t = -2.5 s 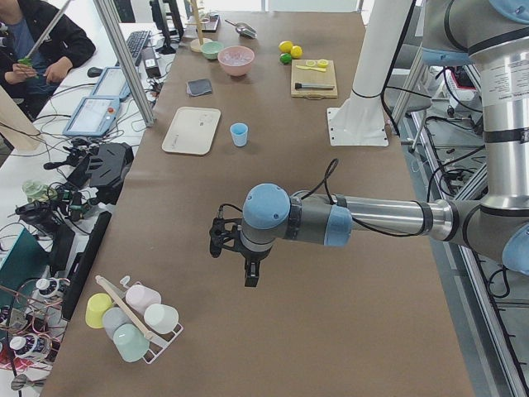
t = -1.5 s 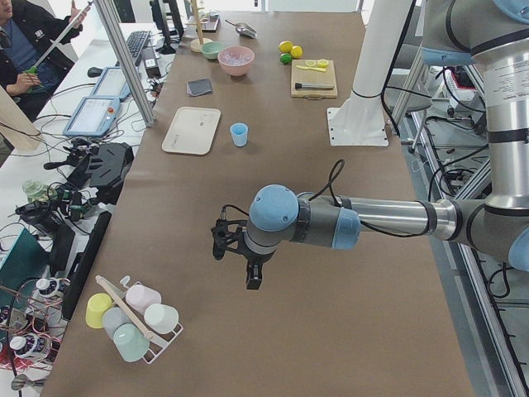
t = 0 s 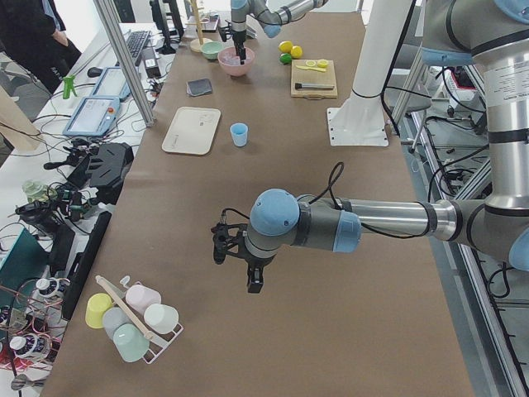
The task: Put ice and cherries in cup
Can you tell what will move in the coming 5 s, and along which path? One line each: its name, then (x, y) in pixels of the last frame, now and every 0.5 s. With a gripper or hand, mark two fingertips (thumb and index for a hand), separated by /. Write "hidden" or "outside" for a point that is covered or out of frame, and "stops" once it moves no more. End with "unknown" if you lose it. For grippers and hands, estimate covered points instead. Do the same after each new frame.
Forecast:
clear ice cube: (241, 62) (241, 62) (241, 62) (241, 62) (237, 59) (231, 56) (227, 58) (228, 75) (230, 92) hidden hidden
hand on the left: (65, 38)/(67, 45) (91, 28)/(94, 33) outside outside outside outside outside outside outside outside outside
robot's right gripper: (241, 63)/(237, 54) (239, 64)/(236, 59) (240, 63)/(238, 59) (241, 63)/(239, 59) (240, 61)/(239, 59) (233, 54)/(232, 52) (225, 55)/(225, 53) (229, 73)/(229, 71) (228, 91)/(229, 89) (230, 107)/(230, 105) (235, 117)/(235, 115)

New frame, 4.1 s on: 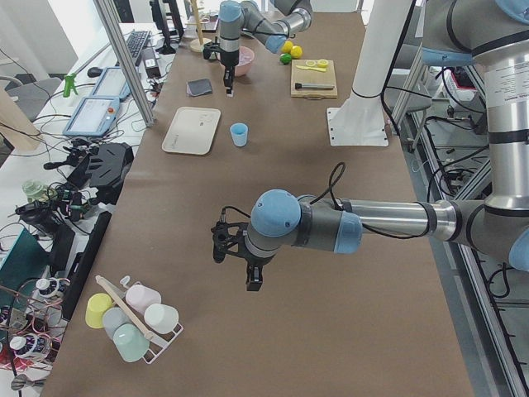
robot's right gripper: (227, 94)/(228, 92) (231, 110)/(232, 107) (235, 119)/(236, 116) (235, 121)/(237, 115) (233, 95)/(233, 86) (234, 64)/(230, 55) (234, 56)/(230, 48) (236, 61)/(232, 52) (238, 64)/(233, 56) stops

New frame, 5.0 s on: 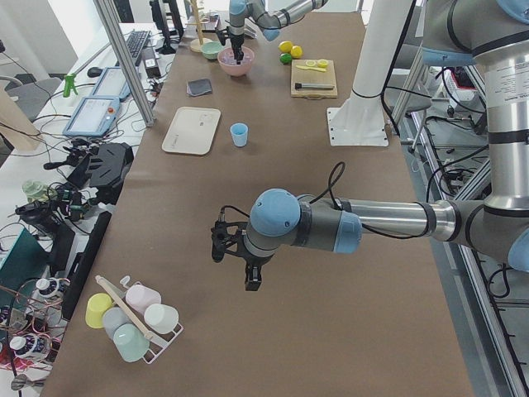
clear ice cube: (239, 64) (235, 61) (231, 58) (231, 70) (236, 96) (239, 112) hidden hidden hidden hidden hidden
robot's right gripper: (237, 63)/(235, 59) (235, 62)/(233, 60) (231, 58)/(230, 56) (227, 62)/(226, 60) (232, 93)/(233, 90) (239, 114)/(240, 111) (239, 117)/(240, 112) (238, 109)/(238, 97) (235, 72)/(232, 62) (234, 58)/(230, 48) (232, 62)/(228, 52)

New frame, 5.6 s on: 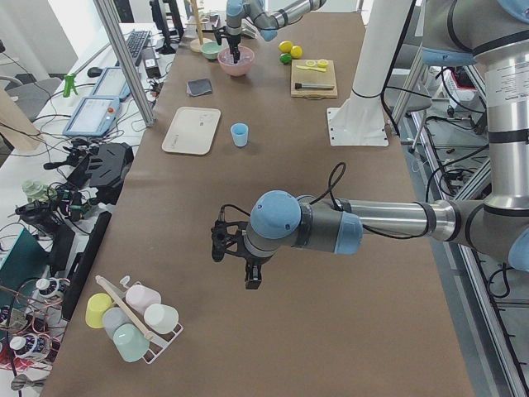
clear ice cube: (238, 62) (238, 62) (238, 62) (238, 62) (236, 75) (235, 88) (233, 102) (236, 111) (238, 120) (240, 127) hidden
robot's left gripper: (248, 280)/(250, 247) (247, 279)/(249, 246) (247, 278)/(248, 245) (247, 278)/(249, 245) (247, 279)/(248, 246) (247, 280)/(248, 247) (245, 279)/(247, 246) (245, 281)/(246, 248) (245, 282)/(246, 249) (244, 282)/(246, 249) (227, 273)/(231, 241)
robot's right gripper: (234, 62)/(230, 53) (235, 61)/(233, 54) (236, 61)/(234, 56) (237, 62)/(236, 58) (235, 61)/(233, 57) (232, 67)/(231, 63) (232, 97)/(232, 94) (234, 115)/(235, 111) (236, 121)/(237, 116) (238, 122)/(240, 110) (229, 97)/(230, 86)

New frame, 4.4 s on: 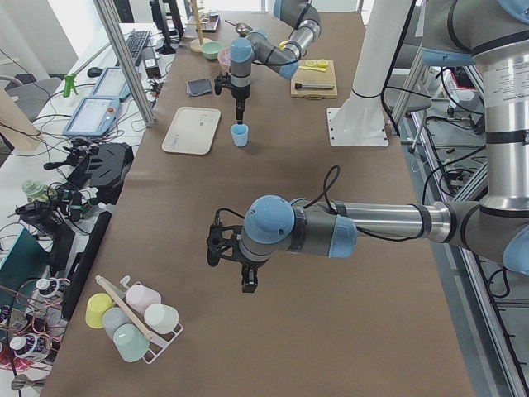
robot's left gripper: (245, 283)/(246, 250) (235, 278)/(238, 245) (207, 250)/(211, 221) (195, 226)/(201, 202) (190, 219)/(197, 197) (197, 222)/(206, 201) (195, 227)/(204, 207) (199, 233)/(210, 215) (200, 238)/(212, 220) (203, 235)/(214, 219) (209, 237)/(219, 224)
robot's right gripper: (239, 123)/(240, 113) (233, 107)/(234, 95) (220, 64)/(220, 55) (225, 18)/(222, 11) outside outside outside (270, 0)/outside stops

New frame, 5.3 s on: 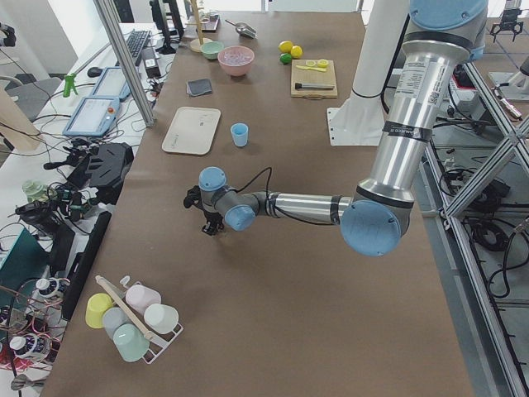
dark red cherries: (217, 227) (218, 227) (220, 204) (224, 169) (227, 135) (231, 130) (236, 128) hidden hidden (239, 132) (239, 132)
robot's left gripper: (212, 236)/(220, 223) (215, 232)/(219, 227) (207, 213)/(209, 209) (199, 172)/(201, 168) (220, 137)/(220, 133) (231, 123)/(231, 119) (234, 124)/(233, 116) (236, 135)/(233, 117) (211, 174)/(212, 154) (204, 252)/(208, 225) (218, 282)/(221, 252)

